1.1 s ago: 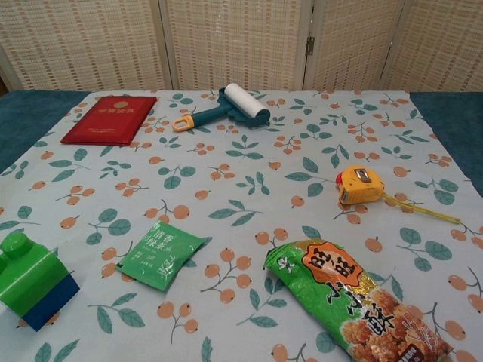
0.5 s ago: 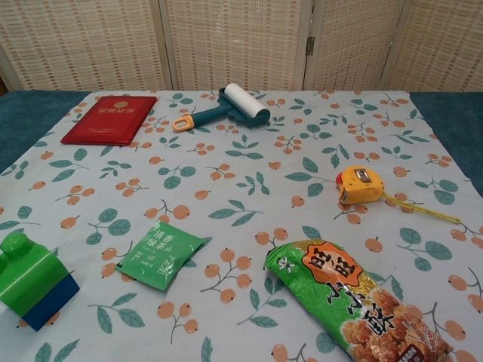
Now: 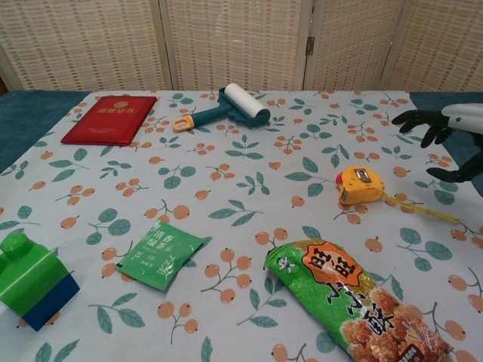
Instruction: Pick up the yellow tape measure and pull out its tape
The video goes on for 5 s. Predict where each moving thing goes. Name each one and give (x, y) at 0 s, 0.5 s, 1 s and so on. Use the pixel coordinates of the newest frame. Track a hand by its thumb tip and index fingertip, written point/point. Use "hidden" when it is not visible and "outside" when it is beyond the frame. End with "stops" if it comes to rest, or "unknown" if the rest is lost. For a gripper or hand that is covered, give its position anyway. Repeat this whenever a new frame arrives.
yellow tape measure: (360, 186) (360, 186) (360, 185) (359, 181) (348, 152) (310, 113) (256, 104) (233, 109) (224, 114) (224, 116) (227, 117)
left robot hand: outside outside outside outside outside (140, 99)/(161, 23) (206, 101)/(229, 13) (224, 103)/(245, 14) (227, 106)/(246, 19) (226, 106)/(244, 23) (222, 102)/(239, 25)
right robot hand: (428, 171)/(393, 122) (388, 196)/(350, 147) (372, 200)/(337, 160) (363, 199)/(337, 169) (348, 170)/(332, 137) (306, 130)/(299, 93) (251, 120)/(245, 84) (226, 126)/(223, 87) (217, 129)/(213, 92) (217, 132)/(213, 94) (220, 133)/(217, 95)

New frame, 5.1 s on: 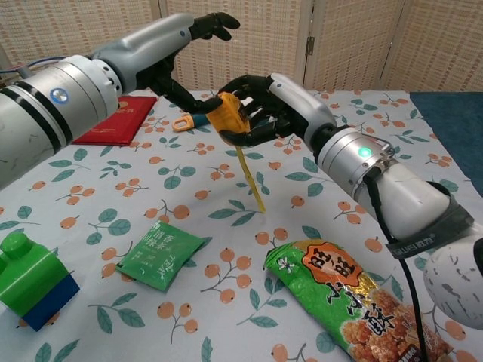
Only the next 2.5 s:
yellow tape measure: (227, 117) (229, 115) (232, 111) (257, 115) (313, 131) (373, 150)
left robot hand: (221, 101)/(239, 26) (212, 87)/(232, 51) (209, 82)/(218, 71) (187, 64)/(192, 60) (129, 40)/(133, 35) (74, 31)/(77, 26)
right robot hand: (221, 134)/(217, 95) (223, 132)/(219, 93) (227, 127)/(224, 89) (254, 132)/(248, 94) (310, 149)/(299, 111) (371, 168)/(356, 131)

